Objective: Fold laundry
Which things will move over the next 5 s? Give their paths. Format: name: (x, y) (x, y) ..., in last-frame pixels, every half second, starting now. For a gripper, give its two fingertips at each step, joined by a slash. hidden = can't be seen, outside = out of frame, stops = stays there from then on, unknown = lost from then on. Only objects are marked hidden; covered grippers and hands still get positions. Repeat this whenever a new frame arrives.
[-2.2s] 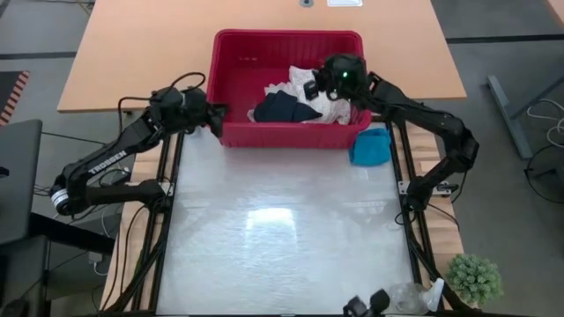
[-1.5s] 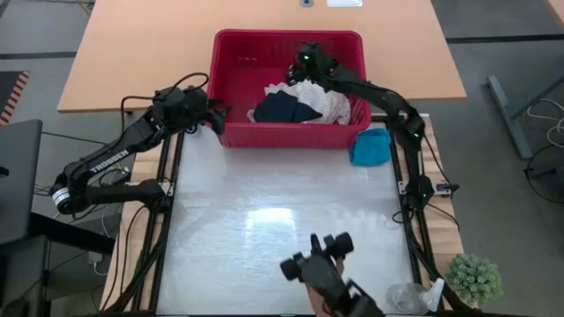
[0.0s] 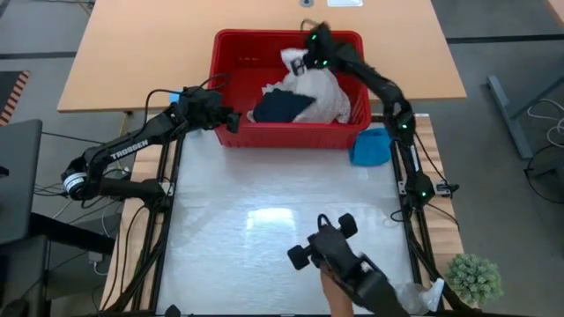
white lace shirt: (310, 90) (284, 68) (281, 124) (278, 167) (302, 211) (294, 207) (291, 206) (297, 205) (302, 201) (299, 204) (296, 204)
dark navy garment: (281, 107) (266, 112) hidden (262, 114) stops
robot's left gripper: (234, 109)/(241, 113) (240, 92)/(247, 97) (249, 100)/(249, 108) (236, 134)/(228, 147) (246, 166)/(244, 183) (251, 202)/(251, 219) (239, 213)/(240, 228) (242, 229)/(242, 242) (235, 201)/(242, 212) (252, 196)/(257, 209) (249, 213)/(254, 227)
robot's right gripper: (304, 57)/(305, 57) (298, 27)/(298, 26) (308, 96)/(307, 95) (308, 139)/(308, 137) (343, 167)/(342, 166) (315, 169)/(315, 168) (315, 174)/(315, 173) (312, 163)/(312, 162) (313, 166)/(313, 165) (303, 171)/(303, 170) (300, 166)/(301, 164)

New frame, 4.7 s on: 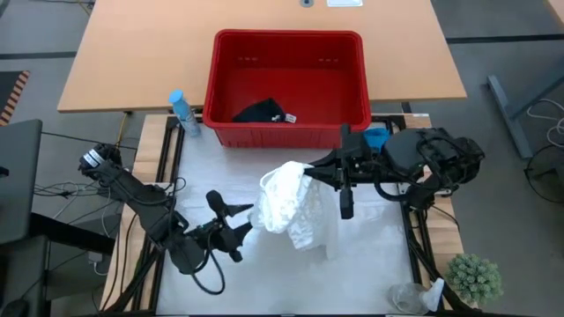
white lace shirt: (297, 205) (296, 203) (296, 208) (297, 209) (297, 209) (295, 206) (293, 202) (298, 207) (302, 214) (296, 217) (291, 221)
robot's left gripper: (254, 207)/(259, 220) (249, 212)/(254, 226) (252, 196)/(258, 209) (257, 200)/(263, 213) (264, 196)/(268, 202) (258, 195)/(258, 195) (233, 186)/(233, 186) (227, 166)/(227, 166) (254, 203)/(254, 203) (266, 219)/(266, 219) (224, 216)/(224, 216)
robot's right gripper: (301, 169)/(302, 168) (298, 167)/(298, 166) (293, 173)/(293, 172) (293, 173)/(293, 172) (293, 173)/(293, 172) (294, 169)/(295, 168) (305, 164)/(305, 162) (327, 183)/(327, 181) (357, 209)/(358, 207) (359, 175)/(360, 174) (288, 179)/(289, 178)

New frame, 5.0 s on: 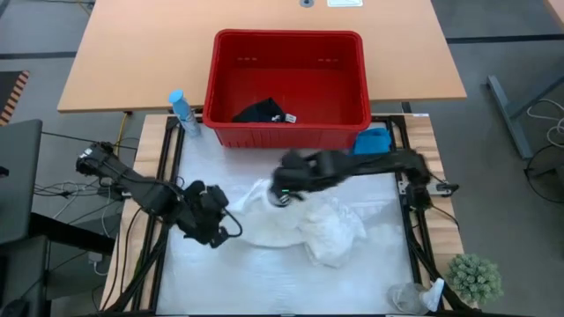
white lace shirt: (291, 221) (288, 221) (287, 221) (286, 220) (285, 220) (285, 219) (284, 218) (284, 218) stops
robot's left gripper: (224, 216)/(224, 216) (207, 226)/(208, 227) (203, 216)/(207, 224) (228, 219)/(227, 233) (255, 226)/(252, 240) (274, 229)/(270, 240) (273, 221)/(273, 222) (259, 211)/(259, 211) (250, 195)/(250, 195) (244, 194)/(244, 194) (235, 192)/(235, 192)
robot's right gripper: (288, 179)/(289, 178) (259, 193)/(261, 190) (282, 193)/(287, 181) (301, 233)/(308, 220) (309, 249)/(318, 237) (314, 259)/(323, 247) (318, 265)/(327, 254) (315, 266)/(325, 256) (312, 263)/(322, 254) (316, 262)/(320, 258) (322, 259)/(322, 259)

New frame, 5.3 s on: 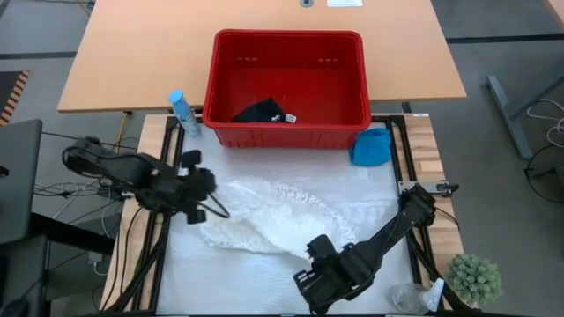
white lace shirt: (275, 219) (271, 219) (269, 217) (270, 210) (272, 201) stops
red plastic bin: (287, 88) (287, 88) (287, 88) (287, 88) (287, 87) (288, 82) (288, 80) (289, 79) (290, 73) (292, 69) (292, 69)
dark navy garment: (262, 114) (262, 114) (262, 114) (262, 114) (262, 112) (263, 106) (264, 104) (264, 103) (267, 96) (269, 91) (269, 91)
robot's left gripper: (216, 187)/(216, 187) (199, 183)/(199, 183) (203, 153)/(203, 153) (222, 146)/(222, 146) (226, 134)/(227, 135) (224, 122)/(230, 130) (225, 117)/(230, 126) (233, 126)/(237, 135) (231, 116)/(235, 125) (228, 166)/(229, 176) (236, 208)/(236, 208)
robot's right gripper: (317, 263)/(317, 263) (309, 219)/(309, 219) (305, 158)/(305, 158) (329, 152)/(329, 152) (340, 139)/(342, 137) (339, 134)/(348, 128) (331, 129)/(342, 119) (315, 137)/(325, 127) (320, 117)/(330, 109) (317, 153)/(324, 141) (314, 160)/(314, 160)

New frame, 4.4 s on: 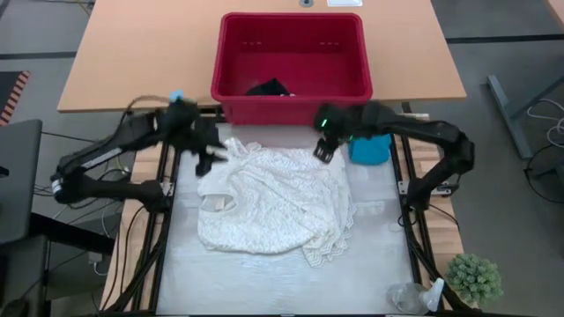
white lace shirt: (274, 199) (274, 199) (275, 199) (276, 199) (279, 196) (282, 193) (275, 191) (269, 189) stops
robot's left gripper: (228, 153)/(228, 163) (236, 204)/(236, 204) (239, 220)/(239, 220) (239, 223)/(239, 223) (239, 228)/(239, 228) (232, 233)/(232, 233) (217, 216)/(217, 216) (219, 218)/(219, 218) (219, 221)/(219, 221) (218, 224)/(218, 224) (217, 226)/(217, 226)
robot's right gripper: (319, 145)/(326, 134) (314, 159)/(316, 156) (312, 163)/(312, 163) (314, 170)/(314, 169) (320, 156)/(320, 156) (328, 142)/(328, 142) (322, 123)/(323, 122) (310, 192)/(310, 191) (299, 259)/(300, 252) (291, 259)/(296, 246) (307, 254)/(307, 253)

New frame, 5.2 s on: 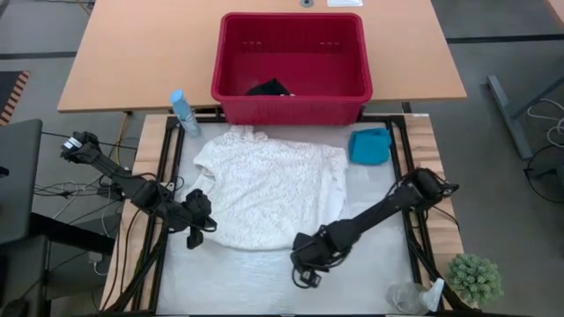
white lace shirt: (269, 193) (273, 199) (275, 200) stops
robot's left gripper: (216, 226)/(216, 226) (204, 244)/(204, 244) (205, 258)/(204, 258) (219, 255)/(215, 264) (224, 244)/(222, 253) (224, 249)/(224, 249) (226, 225)/(226, 225) (224, 222)/(223, 228) (238, 225)/(237, 234) (246, 249)/(245, 255) (246, 240)/(247, 246)
robot's right gripper: (312, 263)/(312, 263) (353, 257)/(353, 256) (339, 260)/(341, 253) (329, 263)/(333, 253) (325, 266)/(328, 255) (322, 271)/(326, 260) (322, 270)/(325, 260) (324, 268)/(327, 258) (322, 267)/(326, 258) (318, 262)/(323, 252) (316, 263)/(320, 254)

